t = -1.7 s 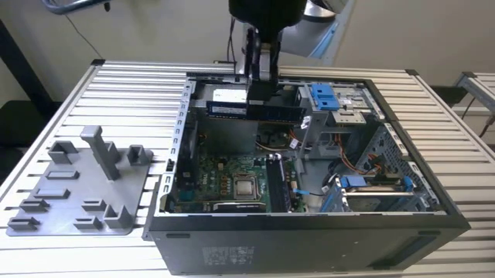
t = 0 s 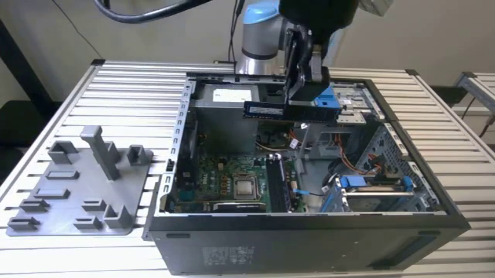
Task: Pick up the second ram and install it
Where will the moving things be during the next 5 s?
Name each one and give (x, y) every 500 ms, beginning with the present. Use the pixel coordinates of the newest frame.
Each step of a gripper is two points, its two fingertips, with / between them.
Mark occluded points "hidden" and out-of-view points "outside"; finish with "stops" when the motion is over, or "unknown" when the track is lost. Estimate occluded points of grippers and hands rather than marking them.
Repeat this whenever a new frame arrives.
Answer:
RAM stick with white label: (292, 113) (298, 113) (304, 113) (305, 111) (304, 108) (304, 106) (303, 103) (302, 99) (300, 95) (298, 90) (297, 87)
gripper: (292, 112)/(293, 114) (300, 112)/(301, 114) (303, 112)/(304, 114) (304, 112)/(304, 114) (303, 110)/(304, 112) (301, 104)/(302, 106) (300, 100)/(301, 101) (298, 93)/(298, 95) (296, 88)/(296, 89) stops

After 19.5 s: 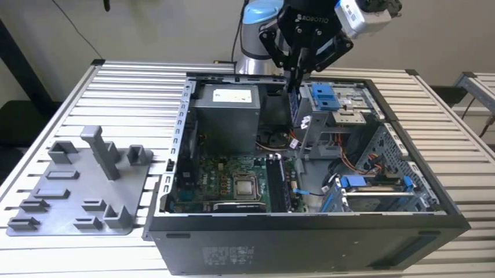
RAM stick with white label: (293, 96) (293, 99) (293, 103) (293, 107) (293, 109) (293, 112) (293, 113) (293, 113) (293, 115) stops
gripper: (293, 89)/(290, 89) (292, 92)/(290, 92) (292, 96)/(290, 96) (292, 100)/(289, 99) (292, 102)/(290, 102) (293, 104)/(290, 104) stops

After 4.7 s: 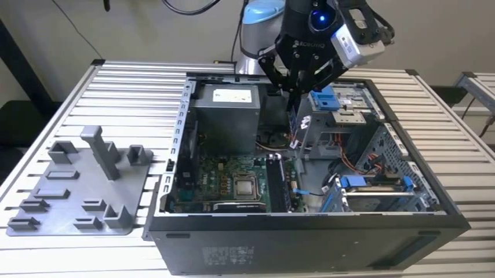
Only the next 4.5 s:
RAM stick with white label: (292, 117) (292, 118) (292, 119) (291, 122) (291, 125) (291, 129) (290, 133) (290, 134) stops
gripper: (292, 107)/(289, 107) (292, 107)/(289, 107) (292, 108)/(289, 108) (291, 111)/(289, 111) (291, 114)/(288, 114) (290, 117)/(287, 117) (289, 121)/(286, 120) (289, 121)/(286, 121) stops

